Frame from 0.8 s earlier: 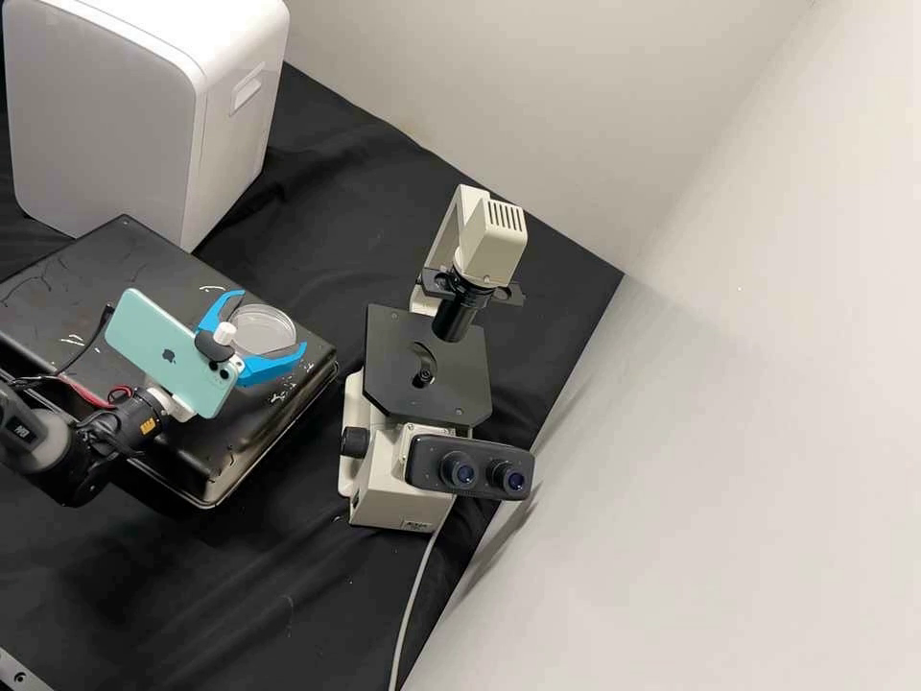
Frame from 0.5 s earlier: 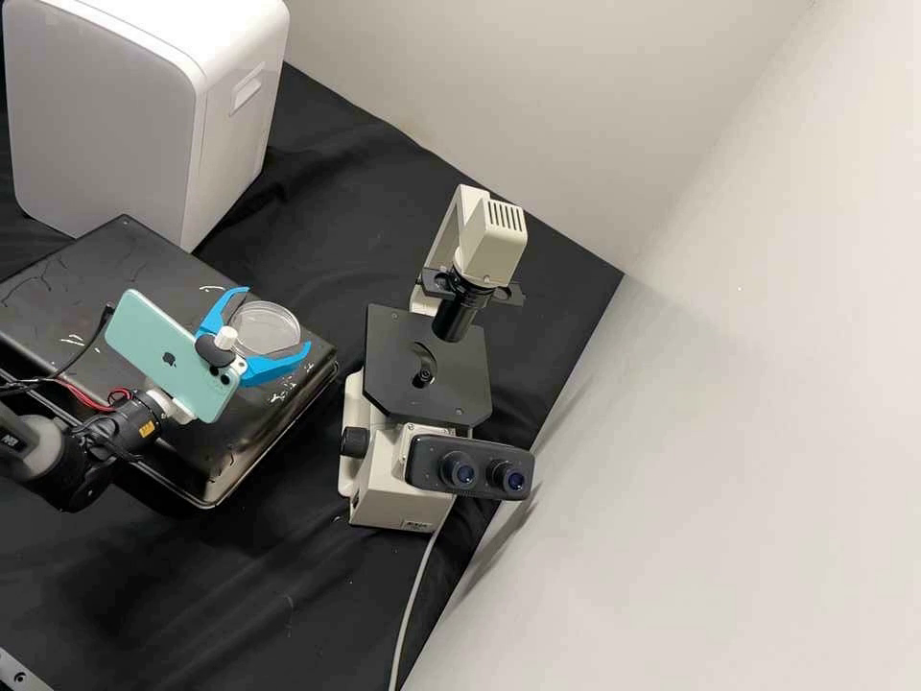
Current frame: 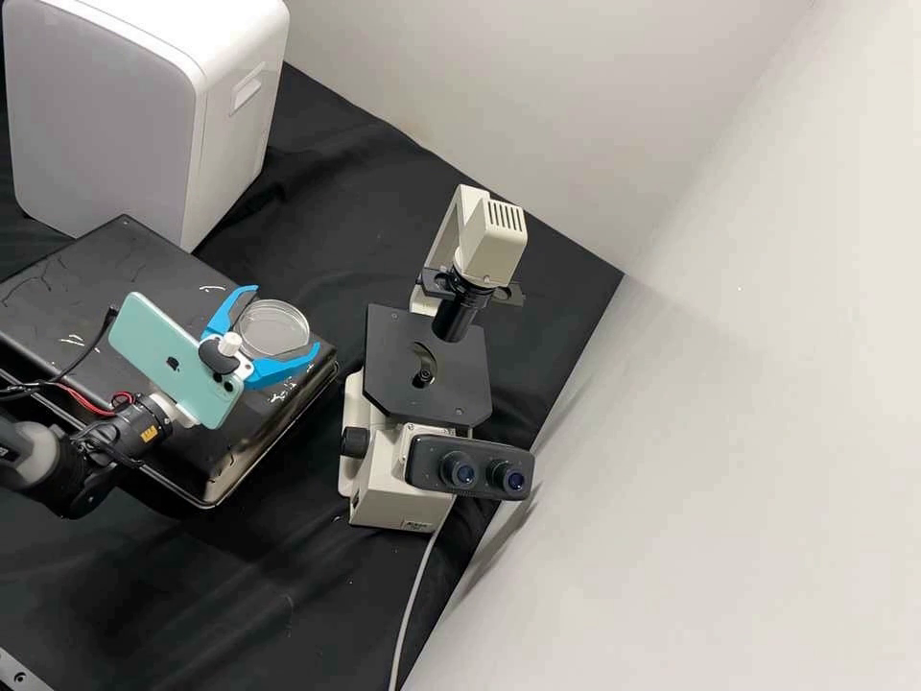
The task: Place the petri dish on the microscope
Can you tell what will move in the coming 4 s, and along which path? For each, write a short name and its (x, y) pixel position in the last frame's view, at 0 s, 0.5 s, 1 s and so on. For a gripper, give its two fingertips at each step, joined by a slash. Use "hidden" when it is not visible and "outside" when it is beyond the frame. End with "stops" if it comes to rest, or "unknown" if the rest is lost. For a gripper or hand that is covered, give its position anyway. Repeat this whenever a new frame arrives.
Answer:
clear round petri dish: (272, 330) (286, 330) (325, 340) (347, 344) (372, 352) (398, 360) (406, 345) stops
blue two-finger robot gripper: (258, 286)/(319, 343) (273, 285)/(335, 344) (315, 297)/(370, 358) (340, 301)/(392, 360) (366, 308)/(415, 367) (392, 316)/(438, 375) (399, 304)/(447, 360) stops

